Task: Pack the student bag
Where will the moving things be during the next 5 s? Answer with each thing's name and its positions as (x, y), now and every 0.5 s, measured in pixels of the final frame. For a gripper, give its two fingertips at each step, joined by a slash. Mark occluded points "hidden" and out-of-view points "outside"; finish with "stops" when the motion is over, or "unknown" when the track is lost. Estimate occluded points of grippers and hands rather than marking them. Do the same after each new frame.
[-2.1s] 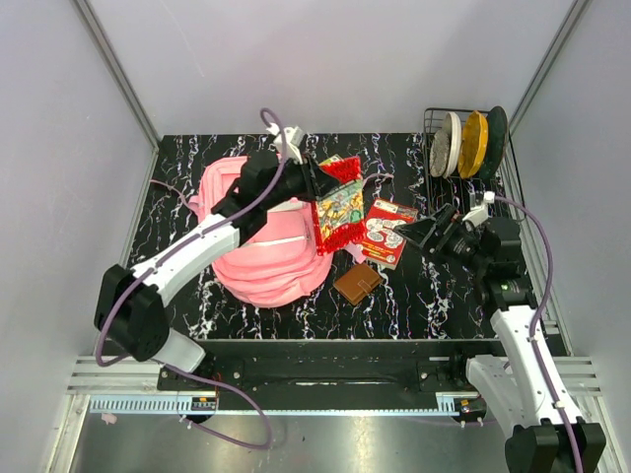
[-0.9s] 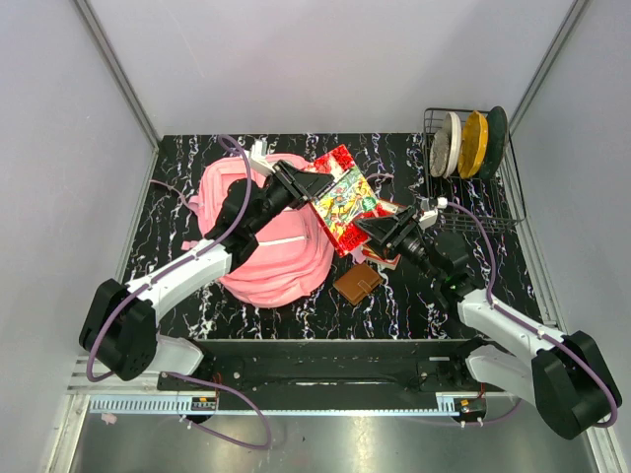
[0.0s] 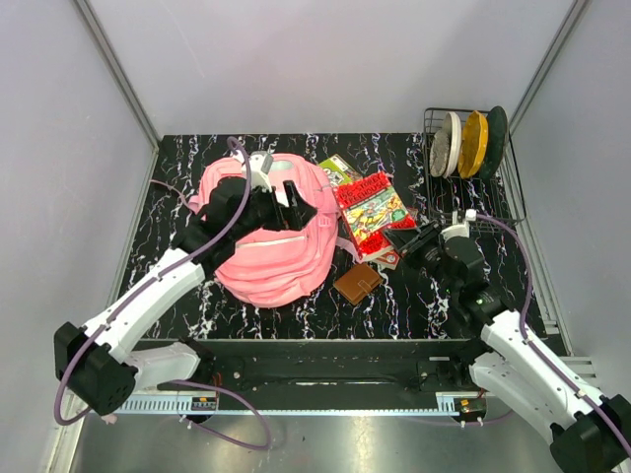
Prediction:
pink backpack: (268, 230) (268, 230) (268, 230) (268, 230) (273, 228) (277, 228) (280, 229) (280, 227) (279, 226) (279, 229) (289, 235)
red book with colorful illustration: (374, 215) (375, 229) (375, 234) (374, 235) (358, 244) (331, 247) (298, 233) (279, 216) hidden (267, 217) (284, 219)
robot's left gripper: (286, 208)/(315, 210) (267, 262)/(293, 282) (270, 273)/(285, 287) (278, 282)/(278, 282) (271, 223)/(271, 223) (271, 213)/(271, 213) (277, 211)/(277, 211) (277, 204)/(277, 204) (274, 202)/(274, 202) (269, 205)/(269, 205) (265, 209)/(265, 209)
robot's right gripper: (384, 231)/(386, 235) (385, 244)/(388, 248) (384, 247)/(386, 250) (383, 247)/(386, 251) (373, 259)/(375, 262) (343, 256)/(346, 259) (307, 238)/(310, 242) (279, 214)/(281, 218) (268, 211)/(275, 223) (273, 212)/(288, 234) (284, 230)/(300, 250)

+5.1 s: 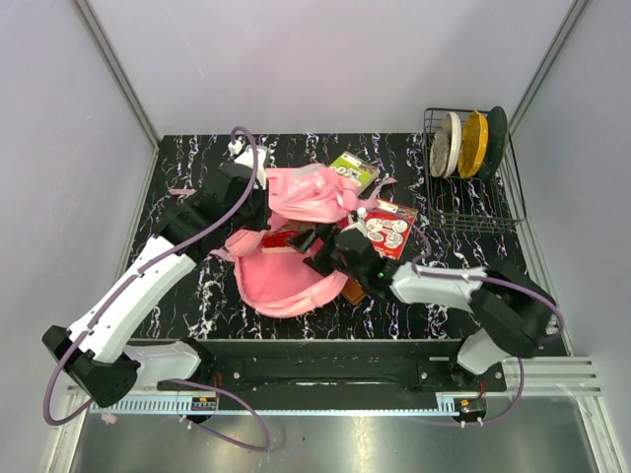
pink backpack: (291, 236) (294, 231) (270, 242) (259, 239) (255, 233) stops
red book with colorful illustration: (287, 220) hidden (268, 228) hidden hidden hidden hidden hidden hidden hidden hidden
red book with white bubbles: (386, 234) (398, 238) (398, 238) (397, 238) (397, 238) (397, 238) (397, 238) (397, 238) (396, 241) (396, 246) (396, 248)
green book: (346, 180) (370, 174) stops
brown leather wallet: (358, 283) (358, 283) (358, 283) (358, 283) (358, 283) (358, 283) (358, 283) (358, 283) (357, 284) (356, 289) (353, 296)
robot's left gripper: (267, 211)/(267, 211) (255, 217)/(255, 217) (230, 220)/(230, 220) (223, 231)/(243, 229) (254, 206)/(289, 208) (347, 212)/(374, 222) (363, 229)/(387, 237) (369, 233)/(390, 239) (370, 240)/(387, 244) (371, 250)/(385, 253) (368, 254)/(390, 261)
robot's right gripper: (288, 239)/(305, 257) (308, 236)/(325, 242) (336, 221)/(357, 239) (307, 207)/(330, 222) (382, 232)/(406, 250) (419, 243)/(437, 266) (410, 245)/(425, 264) (405, 243)/(419, 259) (404, 247)/(413, 258) (403, 255)/(410, 263) (405, 260)/(406, 261)

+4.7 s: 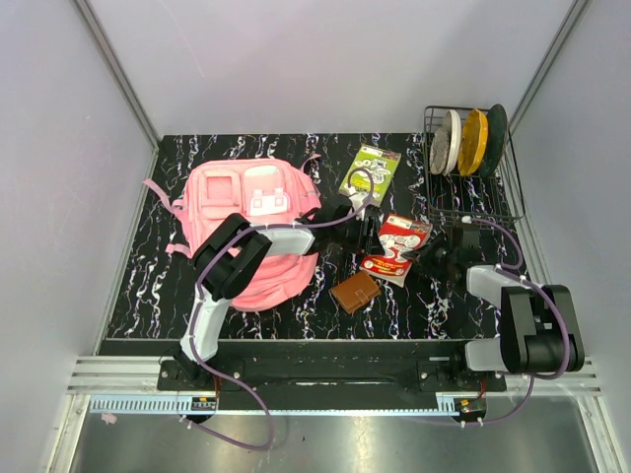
red book with white bubbles: (396, 249) (396, 246) (376, 235) (360, 239) (335, 234) (316, 210) (320, 215) (319, 211) (343, 215) (365, 230) (374, 233)
robot's left gripper: (371, 251)/(385, 254) (351, 237)/(373, 243) (343, 211)/(363, 216) (355, 210)/(362, 213) (332, 203)/(335, 204) (299, 182)/(302, 181) (302, 189)/(304, 187) (298, 187)/(300, 185) (279, 208)/(303, 204) (269, 256)/(299, 268) (270, 266)/(296, 282)
robot's right gripper: (405, 258)/(405, 258) (406, 254)/(406, 255) (388, 241)/(388, 241) (373, 246)/(374, 246) (371, 230)/(384, 236) (351, 245)/(360, 256) (330, 239)/(339, 249) (330, 231)/(331, 233) (353, 232)/(355, 235) (373, 245)/(376, 248) (382, 244)/(385, 246)

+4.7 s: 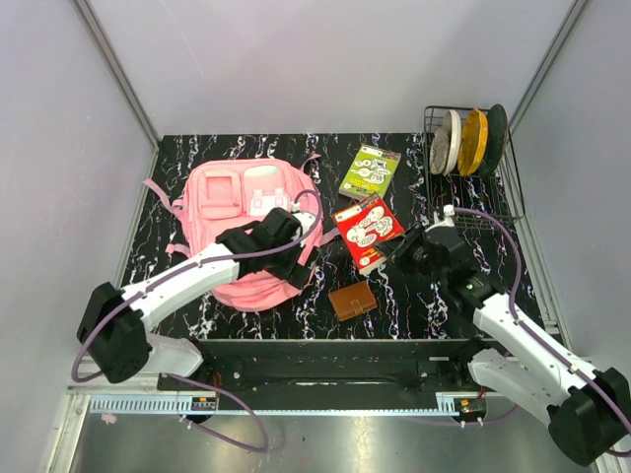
pink backpack: (252, 233) (252, 233) (253, 233) (254, 233) (259, 235) (264, 237) (269, 239) (270, 239) (271, 239) (274, 239) (252, 226)
red book with white bubbles: (371, 233) (376, 233) (378, 235) (367, 244) (343, 252) (316, 251) (287, 234) hidden (278, 221) (280, 222) hidden
robot's left gripper: (278, 264)/(306, 280) (271, 269)/(291, 282) (282, 274)/(282, 274) (283, 249)/(283, 249) (291, 211)/(291, 211) (299, 206)/(299, 206) (300, 202)/(300, 202) (299, 201)/(299, 201) (293, 201)/(293, 201) (284, 197)/(284, 197) (255, 218)/(255, 218)
robot's right gripper: (376, 245)/(379, 248) (382, 245)/(385, 248) (383, 245)/(386, 248) (380, 254)/(383, 257) (346, 268)/(349, 270) (326, 259)/(329, 262) (282, 237)/(284, 240) (268, 220)/(273, 227) (263, 223)/(278, 239) (278, 248)/(296, 260) (337, 233)/(357, 242)

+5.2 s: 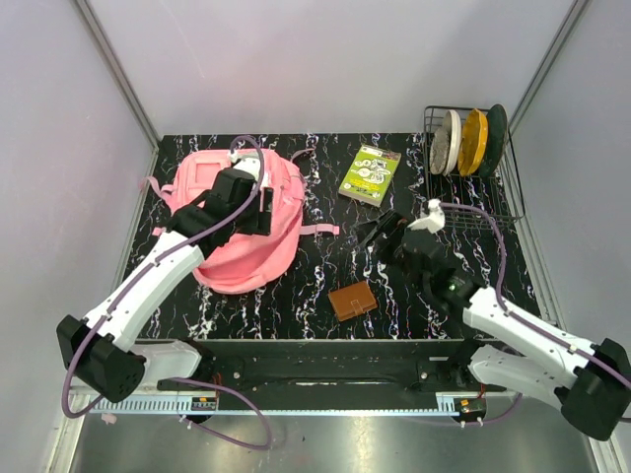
green book: (370, 174) (370, 174) (370, 174) (370, 174) (369, 174) (367, 179) (364, 210) (366, 238) stops
robot's left gripper: (242, 217)/(268, 221) (288, 166)/(320, 174) (332, 160)/(358, 164) (333, 164)/(355, 163) (341, 178)/(359, 173) (339, 187)/(351, 183) (334, 220)/(343, 218) (336, 250)/(355, 251) (340, 237)/(360, 238) (340, 243)/(357, 243) (341, 243)/(356, 243)
robot's right gripper: (355, 226)/(379, 239) (366, 196)/(392, 212) (363, 179)/(387, 193) (375, 183)/(394, 196) (375, 187)/(388, 197) (378, 193)/(379, 194) (374, 224)/(376, 226) (378, 263)/(391, 270) (374, 250)/(391, 259) (378, 251)/(382, 253) (380, 252)/(380, 252)

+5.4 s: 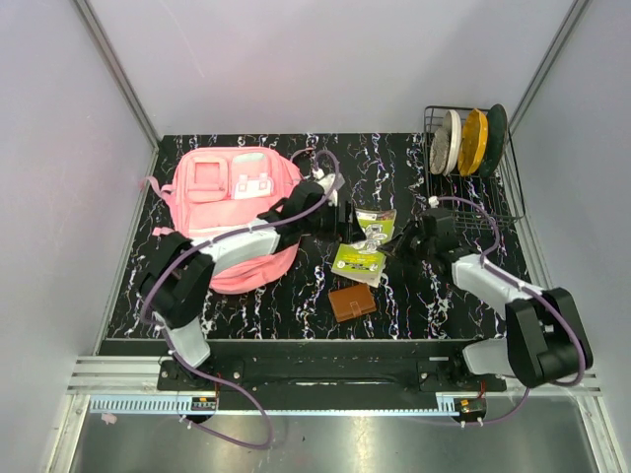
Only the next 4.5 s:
green book: (364, 246) (362, 239) (360, 244) (358, 245) (357, 240) (352, 233) (339, 216) (333, 198) stops
robot's left gripper: (342, 234)/(364, 236) (336, 216)/(358, 217) (348, 216)/(365, 217) (334, 215)/(356, 215) (349, 221)/(366, 219) (358, 215)/(361, 214) (326, 182)/(330, 181) (319, 175)/(322, 172) stops
robot's right gripper: (381, 250)/(381, 250) (381, 246)/(381, 246) (377, 251)/(377, 251) (378, 250)/(378, 250) (376, 250)/(376, 250) (375, 250)/(377, 251) (372, 228)/(381, 241) (354, 231)/(357, 247) (346, 223)/(348, 240) (343, 221)/(343, 231)

